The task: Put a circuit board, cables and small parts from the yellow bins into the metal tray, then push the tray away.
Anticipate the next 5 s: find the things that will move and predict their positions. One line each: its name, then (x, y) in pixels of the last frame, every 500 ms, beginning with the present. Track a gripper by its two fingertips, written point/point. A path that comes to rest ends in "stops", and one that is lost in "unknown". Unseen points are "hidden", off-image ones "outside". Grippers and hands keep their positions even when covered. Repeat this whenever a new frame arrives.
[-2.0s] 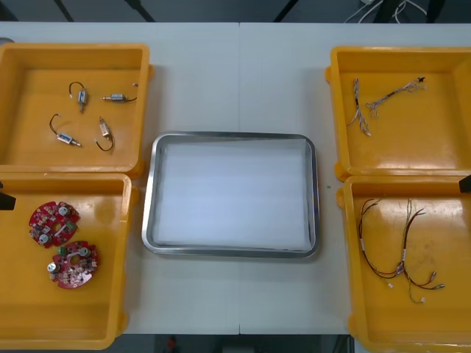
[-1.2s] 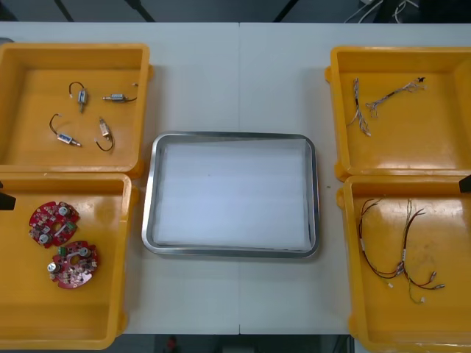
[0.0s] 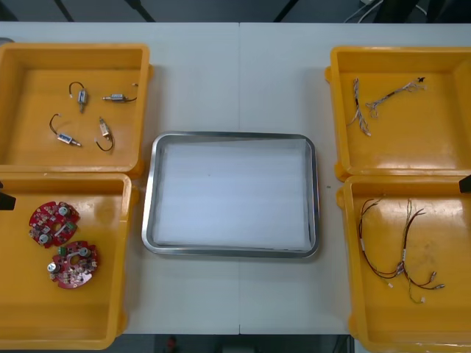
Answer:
left gripper: (2, 185)/(14, 204) (2, 185)/(14, 204) (2, 185)/(14, 204) (2, 187)/(13, 205) (0, 191)/(10, 210) outside outside (0, 210)/(3, 215) (4, 206)/(10, 213) (23, 202)/(33, 209) (29, 207)/(39, 212)
right gripper: (460, 183)/(461, 190) (460, 183)/(461, 190) (460, 183)/(461, 190) (460, 184)/(461, 192) (454, 193)/(458, 201) (429, 210)/(441, 217) (406, 228)/(425, 233) (393, 245)/(416, 247) (391, 252)/(415, 254) (392, 256)/(412, 257) (403, 256)/(408, 257)

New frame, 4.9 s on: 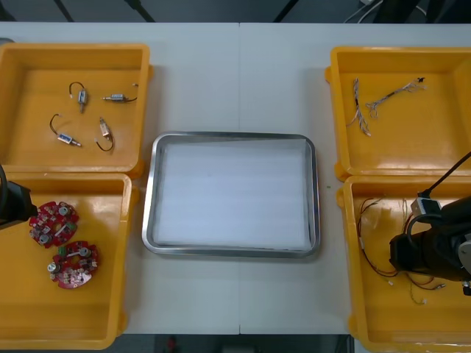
red round circuit board: (54, 224) (54, 224) (54, 224) (54, 224) (54, 224) (54, 224) (54, 224) (54, 224) (53, 224) (50, 223) (39, 225)
red, black and yellow cable: (414, 254) (420, 253) (433, 235) (440, 219) (429, 192) (426, 184) (427, 183) stops
left gripper: (27, 206)/(37, 212) (36, 209)/(47, 214) (36, 211)/(46, 215) (35, 215)/(47, 219) (35, 220)/(48, 223) (35, 223)/(49, 226) (35, 225)/(48, 228) (36, 227)/(46, 229) (37, 227)/(43, 229) (36, 226)/(41, 228) (26, 228)/(30, 231)
right gripper: (402, 257)/(406, 257) (409, 255)/(414, 256) (430, 237)/(434, 238) (440, 221)/(445, 221) (432, 199)/(437, 198) (431, 194)/(436, 192) (434, 192)/(438, 190) stops

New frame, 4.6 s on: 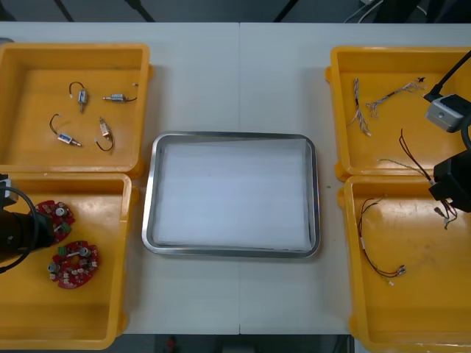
red round circuit board: (50, 223) (36, 225) (23, 228) (9, 230) (18, 206) (49, 186) (88, 175) (131, 182) (171, 196) (183, 204) (188, 210)
left gripper: (35, 226)/(40, 228) (24, 229)/(27, 231) (12, 232)/(13, 234) (0, 235)/(0, 238) (2, 210)/(6, 214) (32, 188)/(37, 192) (73, 177)/(78, 180) (118, 186)/(123, 189) (158, 200)/(163, 204) (171, 209)/(177, 213) (176, 215)/(181, 218)

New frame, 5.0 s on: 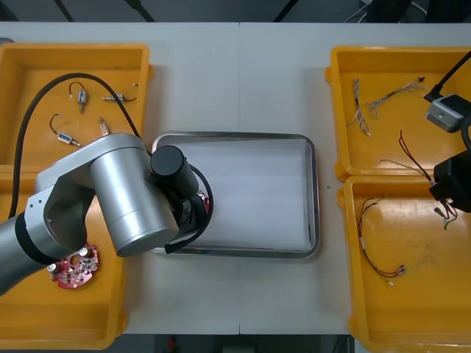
red, black and yellow cable: (428, 181) (428, 181) (428, 181) (428, 181) (411, 185) (369, 194) (326, 205) (282, 217) (261, 224) stops
left gripper: (176, 215)/(181, 218) (173, 214)/(184, 213) (171, 214)/(187, 208) (156, 198)/(177, 189) (115, 161)/(138, 153) (71, 134)/(94, 124) (49, 124)/(72, 109) (26, 114)/(50, 94) (27, 115)/(46, 90) (38, 123)/(53, 98) (44, 131)/(60, 107)
right gripper: (435, 190)/(439, 188) (435, 190)/(439, 188) (435, 190)/(439, 188) (435, 191)/(439, 189) (418, 195)/(423, 192) (377, 202)/(380, 199) (335, 213)/(337, 209) (293, 223)/(294, 219) (272, 234)/(273, 229) (280, 225)/(280, 216) (298, 201)/(296, 186)

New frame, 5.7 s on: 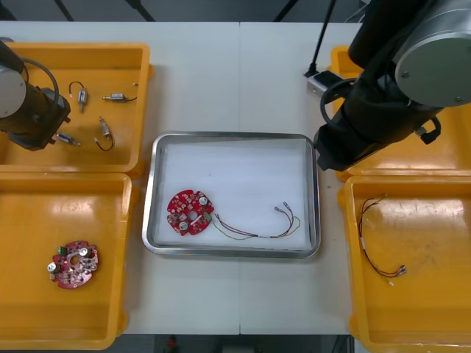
small silver solenoid with wire: (63, 135) (63, 135) (63, 135) (63, 135) (60, 135) (54, 134) (39, 108) (37, 101) (72, 101) (124, 127) (165, 147)
left gripper: (54, 143)/(69, 120) (55, 147)/(71, 126) (55, 149)/(71, 128) (58, 148)/(72, 133) (59, 145)/(69, 135) (57, 141)/(64, 135) (39, 117)/(48, 110) (35, 110)/(48, 103) (70, 110)/(82, 103) (121, 135)/(132, 129) (167, 156)/(176, 151)
right gripper: (322, 167)/(319, 145) (371, 149)/(392, 144) (401, 135)/(433, 148) (415, 116)/(442, 134) (409, 96)/(430, 116) (392, 79)/(409, 100) (392, 88)/(409, 107) (380, 87)/(397, 105) (376, 91)/(393, 109) (378, 94)/(389, 106) (381, 97)/(387, 103)

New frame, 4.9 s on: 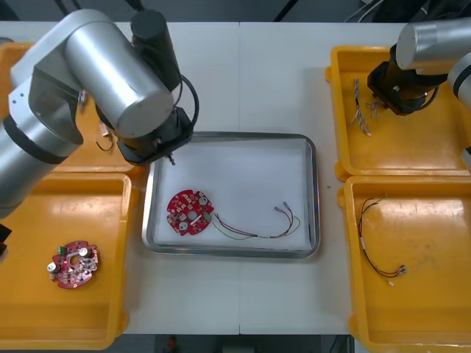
small silver solenoid with wire: (165, 147) hidden hidden hidden hidden (195, 168) stops
white and black twisted cable: (394, 95) (395, 98) (405, 103) (410, 100) (421, 92) (430, 87) (410, 99) (382, 113) (351, 126) (320, 142) (294, 158)
left gripper: (163, 154)/(171, 149) (183, 164)/(191, 159) (190, 170)/(198, 165) (190, 174)/(199, 170) (187, 176)/(204, 167) (177, 162)/(202, 148) (130, 133)/(160, 118) (74, 97)/(106, 83) (34, 67)/(64, 54) (30, 58)/(56, 46) (40, 62)/(63, 51)
right gripper: (380, 96)/(386, 104) (386, 99)/(390, 103) (399, 107)/(403, 110) (405, 104)/(410, 107) (419, 93)/(424, 95) (429, 88)/(434, 90) (410, 99)/(414, 98) (386, 113)/(390, 110) (361, 128)/(364, 124) (333, 143)/(335, 139) (308, 158)/(308, 154)

